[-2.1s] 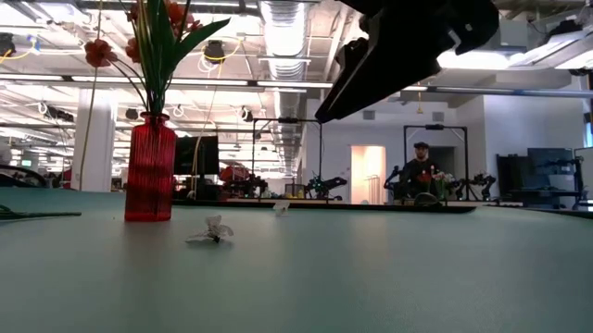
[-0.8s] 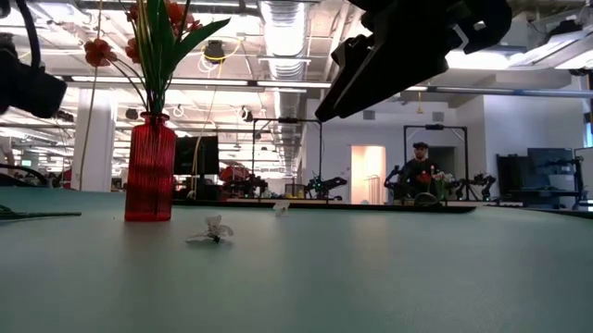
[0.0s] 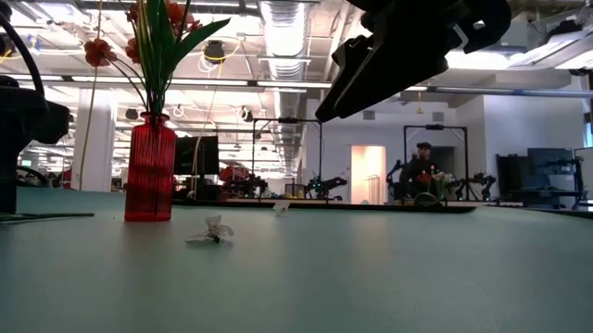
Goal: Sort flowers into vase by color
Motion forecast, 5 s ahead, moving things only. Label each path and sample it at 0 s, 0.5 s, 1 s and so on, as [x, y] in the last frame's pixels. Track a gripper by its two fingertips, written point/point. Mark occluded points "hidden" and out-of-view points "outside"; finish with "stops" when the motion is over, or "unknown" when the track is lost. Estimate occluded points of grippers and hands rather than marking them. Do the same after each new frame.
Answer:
artificial flower bunch with long green stem: [13, 217] [6, 209] [13, 141] [19, 103] [19, 119] [22, 110] [37, 132] hidden hidden hidden hidden
robot's left gripper: outside/[4, 220] [8, 214]/[9, 213] outside outside [41, 134]/[41, 134] [53, 122]/[53, 122] [71, 113]/[71, 112] [148, 50]/[131, 9] outside outside outside
robot's right gripper: [341, 111]/[323, 118] [343, 111]/[324, 118] [318, 83]/[296, 84] outside [168, 124]/[165, 97] [171, 153]/[172, 129] [180, 153]/[179, 150] [203, 127]/[201, 125] outside outside outside

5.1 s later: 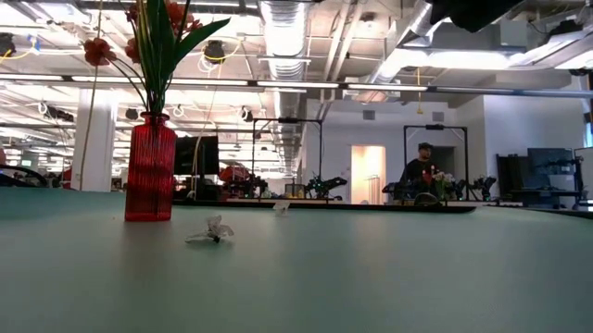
robot's left gripper: outside outside outside outside outside outside outside outside outside outside [154, 39]/[154, 39]
robot's right gripper: outside outside outside outside outside outside outside outside/[275, 1] outside/[276, 21] [280, 4]/[277, 31] [281, 8]/[277, 35]

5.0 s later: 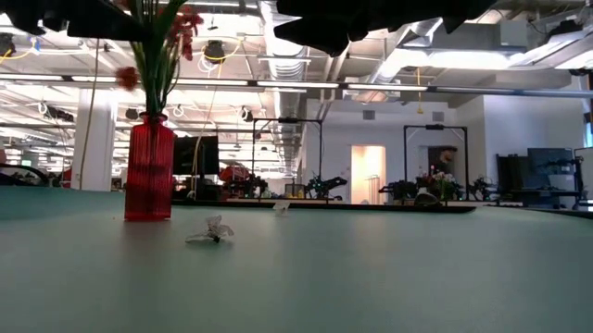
artificial flower bunch with long green stem: [161, 22] [161, 25] [158, 41] [163, 61] [166, 67] [168, 69] stops
robot's left gripper: [154, 39]/[154, 39] [159, 36]/[159, 36] [151, 72]/[151, 72] [157, 98]/[157, 98] [159, 112]/[159, 112] [165, 88]/[164, 85] [153, 89]/[146, 83] [69, 14]/outside outside outside outside
robot's right gripper: [281, 8]/[277, 35] [281, 8]/[277, 35] [283, 13]/[279, 39] [281, 9]/[278, 36] [282, 10]/[278, 37] [282, 12]/[278, 39] [283, 14]/[279, 41] [337, 6]/[325, 36] [403, 33]/[392, 60] [428, 47]/[417, 73] [444, 77]/[433, 99]

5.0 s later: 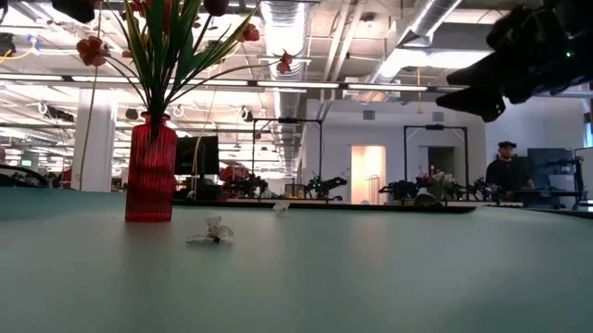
robot's left gripper: outside outside [41, 9]/outside [86, 40]/[54, 22] stops
robot's right gripper: [444, 77]/[433, 99] [454, 80]/[444, 97] [463, 101]/[462, 102] [471, 101]/[470, 101] [473, 106]/[470, 110] stops

